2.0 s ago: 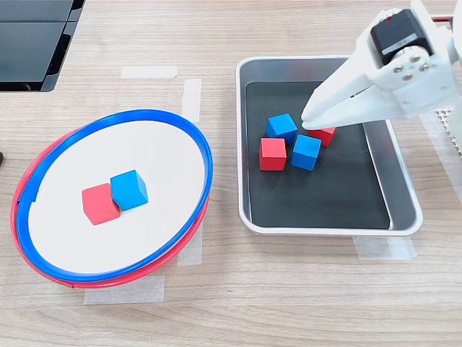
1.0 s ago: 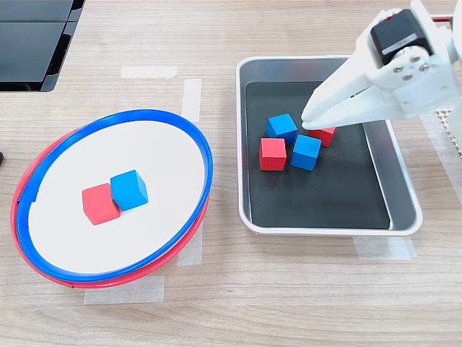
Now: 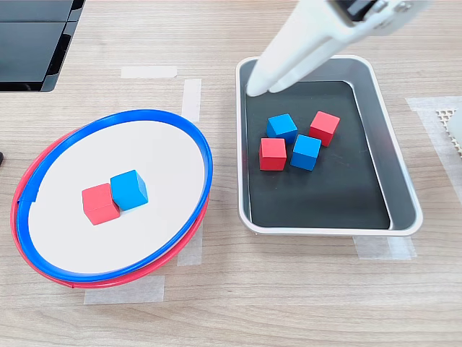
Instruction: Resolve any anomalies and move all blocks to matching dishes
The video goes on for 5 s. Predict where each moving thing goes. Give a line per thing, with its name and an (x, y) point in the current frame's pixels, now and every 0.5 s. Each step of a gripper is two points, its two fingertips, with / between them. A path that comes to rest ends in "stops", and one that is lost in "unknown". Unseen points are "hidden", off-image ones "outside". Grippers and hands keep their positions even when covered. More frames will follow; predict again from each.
blue-rimmed white bowl: (115, 195) (115, 195) (115, 195) (119, 194) (120, 194) (118, 197) (117, 198) (117, 199) (114, 191) (105, 171) (97, 151)
red-rimmed white bowl: (110, 203) (110, 203) (110, 203) (109, 207) (108, 209) (108, 209) (107, 210) stops
red cube: (100, 204) (100, 204) (100, 204) (105, 206) (104, 211) (96, 221) (93, 226) (93, 227) (88, 222) (78, 207) (67, 193)
blue cube: (128, 190) (128, 190) (128, 190) (128, 186) (126, 188) (118, 196) (115, 200) (113, 200) (106, 194) (91, 179) (76, 163)
white robot gripper: (250, 94)/(272, 90) (191, 150)/(223, 129) (191, 182)/(218, 162) (190, 154)/(213, 143) (189, 133)/(211, 128) (187, 123)/(211, 117) (191, 135)/(212, 134) (196, 163)/(214, 169) (198, 167)/(215, 178) (192, 137)/(213, 149) (186, 107)/(210, 119)

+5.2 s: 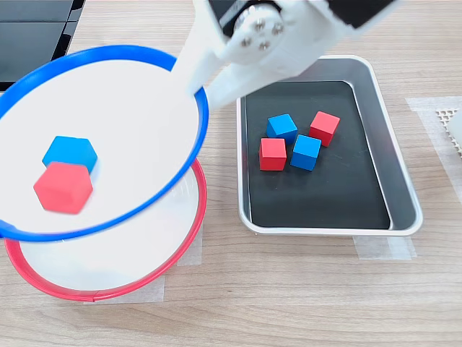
blue-rimmed white bowl: (94, 143) (115, 66) (126, 55) (132, 70) (138, 72) stops
red cube: (63, 187) (97, 103) (113, 89) (117, 100) (121, 98) (123, 98) (123, 98) (123, 98) (126, 97) (133, 89) (144, 93)
blue cube: (70, 157) (100, 79) (115, 68) (120, 82) (125, 81) (127, 80) (127, 80) (127, 80) (128, 80) stops
white robot gripper: (183, 95)/(209, 108) (185, 33)/(204, 44) (186, 33)/(201, 41) (193, 51)/(208, 58) (204, 52)/(225, 53) (168, 63)/(203, 67) (117, 74)/(167, 85) (99, 72)/(159, 85) (106, 80)/(158, 88) (116, 81)/(157, 86) (122, 88)/(161, 91)

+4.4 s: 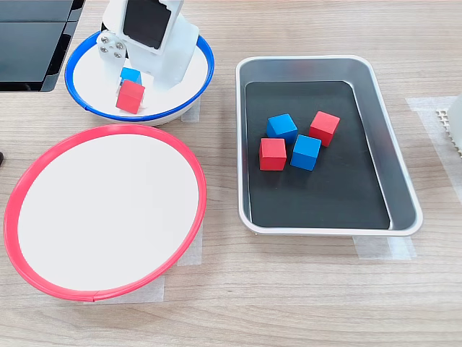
red cube: (130, 96) (147, 62) (130, 218) (118, 218) (106, 219) (101, 220) stops
blue cube: (305, 153) (305, 153) (305, 153) (305, 153) (305, 153) (306, 153) (306, 151) (279, 128) (175, 74) (150, 83) (150, 83)
white robot gripper: (113, 85)/(154, 90) (128, 62)/(165, 71) (99, 194)/(143, 171) (180, 173)/(212, 149) (261, 152)/(282, 128) (298, 157)/(310, 128) (303, 172)/(310, 139) (272, 141)/(287, 120) (164, 78)/(196, 65) (182, 81)/(219, 66) (268, 107)/(302, 92)

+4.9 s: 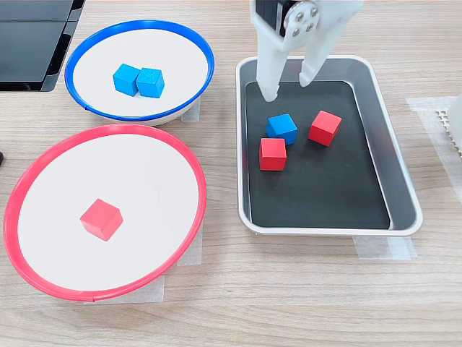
red cube: (101, 220) (101, 220) (101, 220) (101, 220) (101, 220) (101, 220) (101, 220) (101, 220) (101, 220) (100, 220) (91, 225)
blue cube: (282, 129) (282, 129) (246, 109) (198, 80) (146, 82) (132, 97) (133, 96) (133, 96) (133, 96) (133, 96) hidden
red cube: (325, 128) (325, 128) (325, 128) (325, 128) (325, 128) (325, 128) (325, 128) (325, 128) (310, 123) (207, 118) (146, 205)
white robot gripper: (269, 100)/(304, 85) (266, 128)/(298, 114) (229, 113)/(261, 103) (180, 82)/(213, 77) (131, 71)/(177, 63) (208, 95)/(253, 74) (296, 117)/(328, 91) (311, 138)/(334, 113) (301, 137)/(319, 114) (188, 123)/(228, 100) (162, 163)/(193, 144)

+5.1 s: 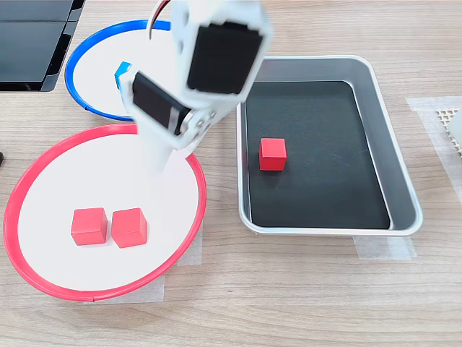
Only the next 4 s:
red cube: (273, 154) (273, 154) (273, 154) (273, 147) (233, 122) (137, 179) (113, 206) stops
white robot gripper: (154, 173)/(184, 155) (266, 132)/(288, 104) (268, 171)/(282, 139) (269, 165)/(280, 139) (215, 133)/(247, 110) (122, 166)/(158, 157) (178, 118)/(196, 123) (285, 104)/(286, 113) (301, 117)/(302, 127)

